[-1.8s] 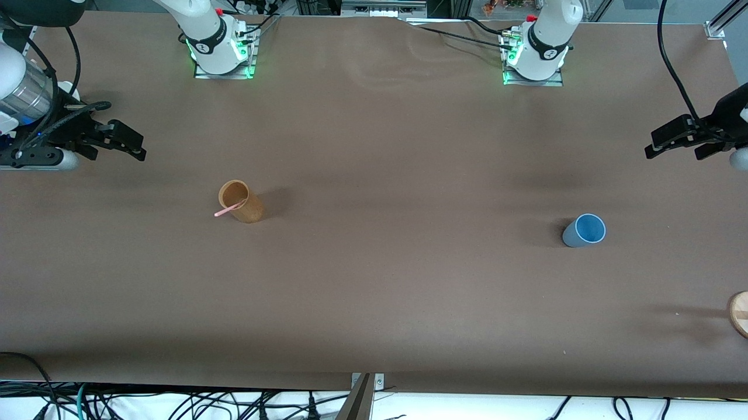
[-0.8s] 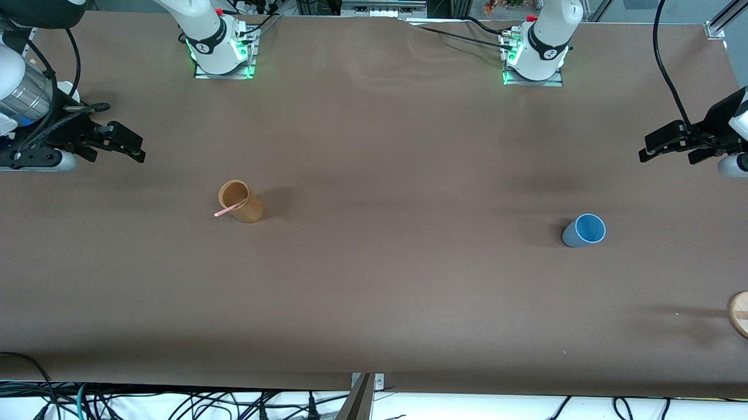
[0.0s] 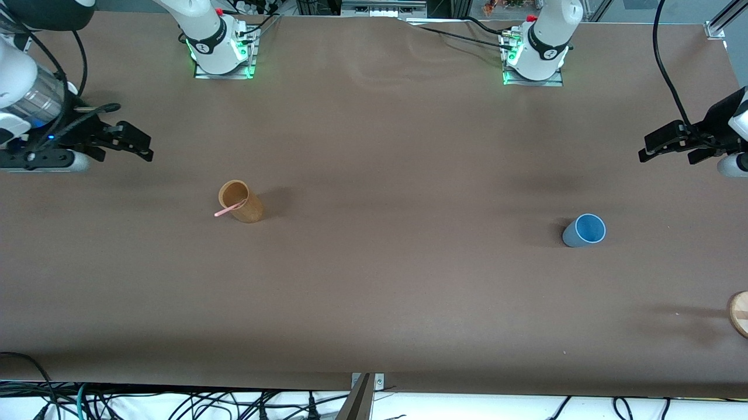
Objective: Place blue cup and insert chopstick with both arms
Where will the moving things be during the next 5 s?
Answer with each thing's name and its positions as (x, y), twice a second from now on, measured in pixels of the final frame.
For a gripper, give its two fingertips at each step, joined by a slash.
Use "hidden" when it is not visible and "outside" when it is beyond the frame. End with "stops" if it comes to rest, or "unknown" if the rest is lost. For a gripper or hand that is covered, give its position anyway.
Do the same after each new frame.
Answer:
pink chopstick: (233, 208) (233, 208) (233, 208) (233, 208) (233, 208) (233, 208) (233, 208) (233, 208) (228, 202) (203, 183) (181, 168)
robot's left gripper: (642, 157)/(687, 159) (640, 157)/(686, 159) (639, 157)/(685, 159) (632, 164)/(676, 166) (601, 193)/(640, 194) (575, 223)/(610, 223) (565, 223)/(598, 224) (557, 215)/(590, 216) (554, 217)/(586, 218) (554, 219)/(578, 220) (566, 221)/(569, 221)
robot's right gripper: (106, 158)/(150, 158) (115, 157)/(159, 156) (141, 187)/(181, 187) (188, 205)/(224, 203) (200, 211)/(234, 209) (211, 214)/(233, 213) (224, 212)/(237, 212) (228, 212)/(232, 212) (222, 209)/(226, 208) (194, 190)/(197, 190) (166, 170)/(170, 170)

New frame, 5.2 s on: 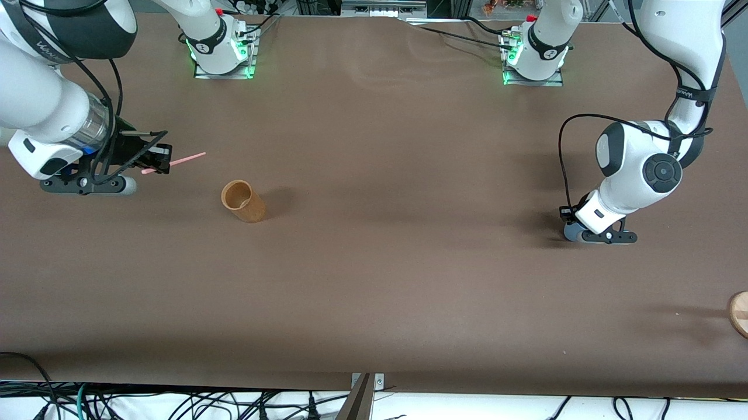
pink chopstick: (174, 162) (173, 165) (179, 168) (200, 173) (223, 176) (244, 187) (267, 196) (308, 198) (349, 201) (376, 205) (375, 210)
blue cup: (582, 226) (577, 226) (553, 228) hidden hidden hidden hidden hidden hidden (396, 211) (396, 211)
robot's left gripper: (568, 222)/(570, 222) (567, 222)/(569, 222) (504, 220)/(507, 220) (423, 201)/(425, 201) (390, 205)/(392, 205) (386, 209)/(388, 209) (379, 212)/(393, 211) (362, 210)/(395, 205) (442, 206)/(479, 207) (574, 208)/(616, 212) (663, 168)/(709, 166)
robot's right gripper: (162, 169)/(166, 169) (162, 171)/(166, 171) (163, 175)/(168, 175) (190, 179)/(194, 180) (204, 177)/(207, 178) (220, 187)/(224, 188) (250, 202)/(254, 203) (296, 212)/(300, 213) (347, 206)/(350, 208) (367, 207)/(370, 208) (364, 212)/(368, 214)

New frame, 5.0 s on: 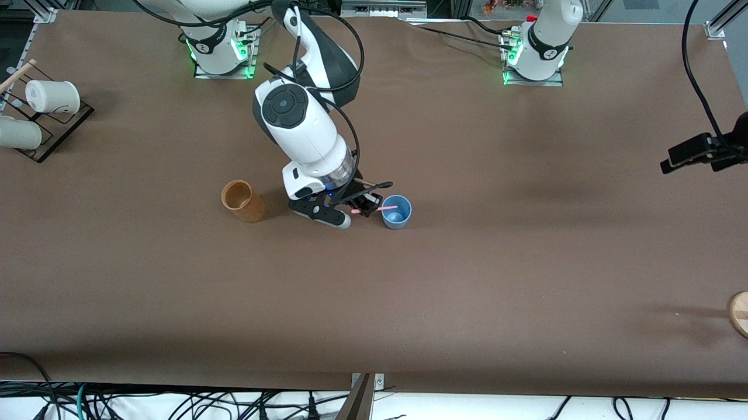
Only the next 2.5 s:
pink chopstick: (375, 210) (385, 218) stops
robot's left gripper: (663, 168)/(709, 166) (634, 153)/(679, 154) (621, 150)/(667, 153) stops
robot's right gripper: (364, 212)/(368, 214) (361, 219)/(371, 223) (348, 209)/(382, 218) (263, 193)/(305, 201) (146, 169)/(193, 172) (94, 121)/(142, 118)

